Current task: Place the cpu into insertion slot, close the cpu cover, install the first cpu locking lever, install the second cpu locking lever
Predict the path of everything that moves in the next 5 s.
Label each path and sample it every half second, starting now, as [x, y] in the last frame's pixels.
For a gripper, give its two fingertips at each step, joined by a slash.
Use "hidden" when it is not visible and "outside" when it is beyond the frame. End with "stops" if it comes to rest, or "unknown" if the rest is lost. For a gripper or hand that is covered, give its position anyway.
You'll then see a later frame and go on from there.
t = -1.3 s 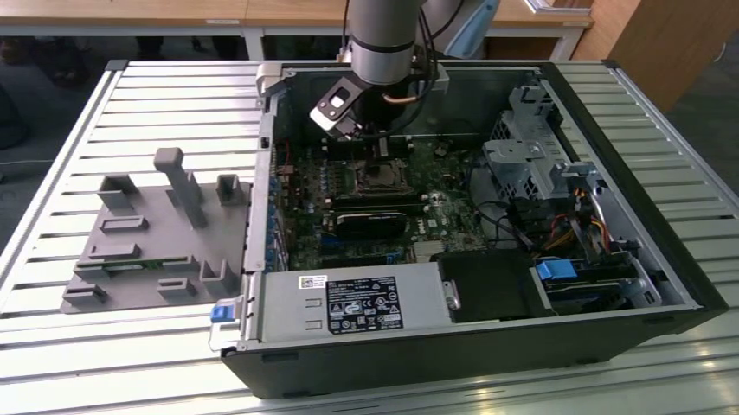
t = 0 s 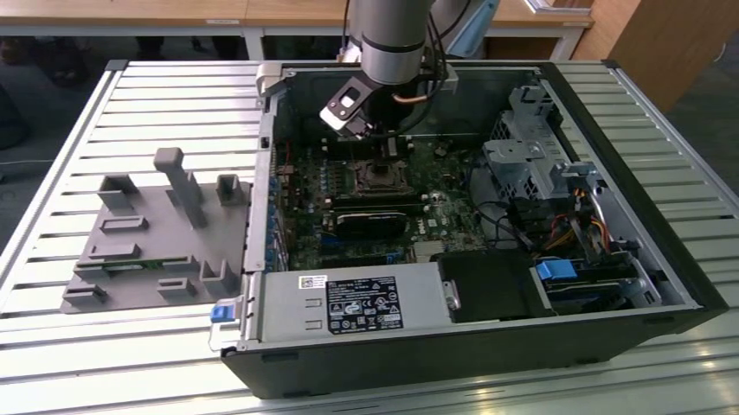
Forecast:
gripper: [381, 174]/[381, 174] [381, 174]/[381, 174] [381, 174]/[381, 173] [381, 172]/[381, 172] [382, 168]/[382, 167] [382, 162]/[382, 161] [383, 155]/[383, 154] stops

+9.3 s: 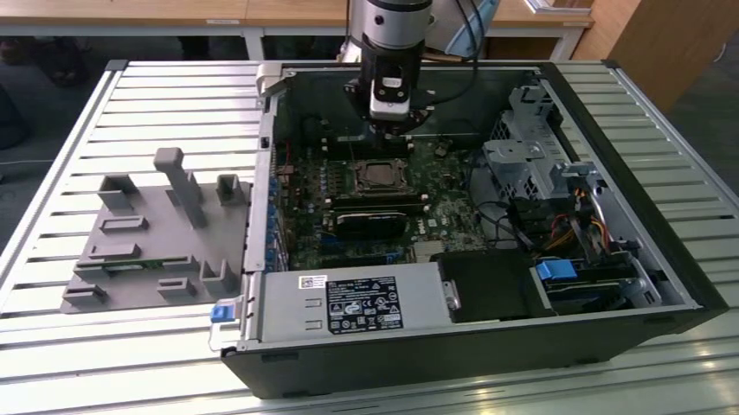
gripper: [382, 149]/[382, 149] [382, 149]/[382, 149] [382, 149]/[382, 149] [382, 150]/[381, 149] [382, 150]/[381, 150] [381, 150]/[381, 150] [381, 150]/[381, 150] [381, 150]/[380, 150] [380, 150]/[380, 150] [371, 150]/[371, 151] [365, 150]/[365, 150]

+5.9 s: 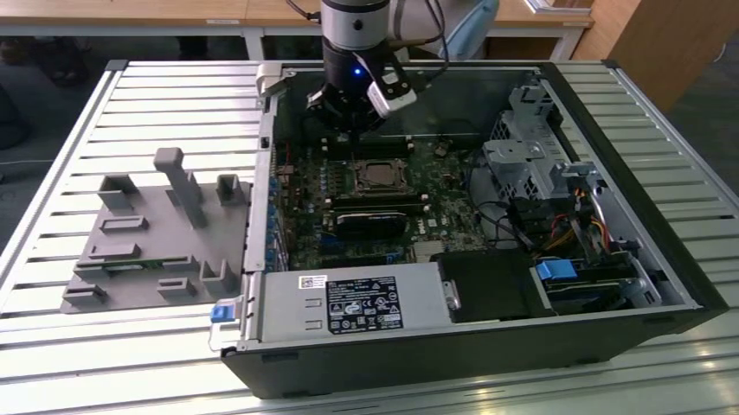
metal CPU locking lever: [350, 148] [350, 148] [350, 148] [350, 148] [350, 148] [350, 148] [352, 147] [357, 147] [365, 149] [374, 152] [374, 152]
gripper: [355, 151]/[354, 151] [347, 151]/[347, 151] [344, 149]/[344, 149] [343, 146]/[343, 146] [342, 144]/[342, 144] [342, 141]/[342, 141] [344, 141]/[343, 141] [351, 140]/[350, 140] [364, 140]/[363, 140] stops

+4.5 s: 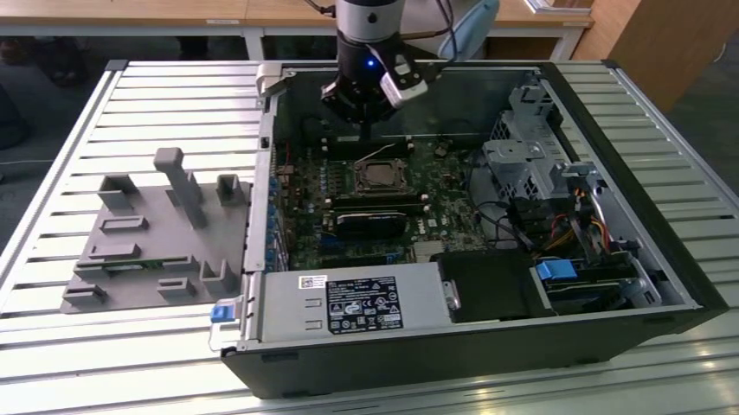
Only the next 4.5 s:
gripper: [366, 140]/[365, 140] [366, 140]/[365, 140] [368, 142]/[367, 142] [370, 144]/[370, 144] [372, 145]/[372, 145] [375, 147]/[374, 147] [378, 147]/[377, 147] stops

